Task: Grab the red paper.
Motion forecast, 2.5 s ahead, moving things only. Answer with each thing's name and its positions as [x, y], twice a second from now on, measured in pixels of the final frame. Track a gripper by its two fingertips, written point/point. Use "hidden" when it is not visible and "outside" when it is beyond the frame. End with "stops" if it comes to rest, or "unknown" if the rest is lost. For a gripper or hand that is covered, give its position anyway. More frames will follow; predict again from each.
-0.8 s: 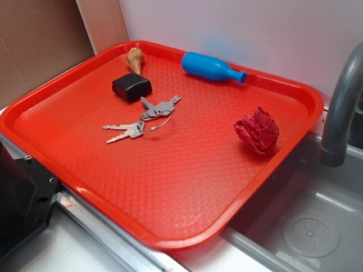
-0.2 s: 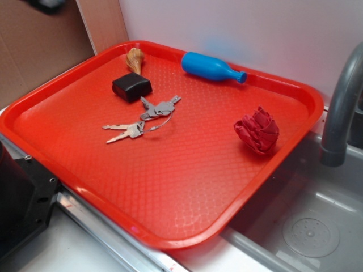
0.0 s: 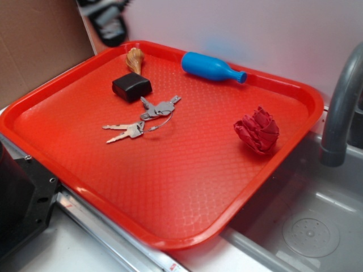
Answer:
crumpled red paper: [257, 131] [257, 131] [257, 131] [272, 125] [230, 81] [150, 17]
robot's right gripper: [105, 28]/[120, 47] [213, 75]/[218, 105] [253, 118]/[251, 152] [278, 141]/[274, 169] [246, 124]/[244, 143] [151, 46]/[157, 61]

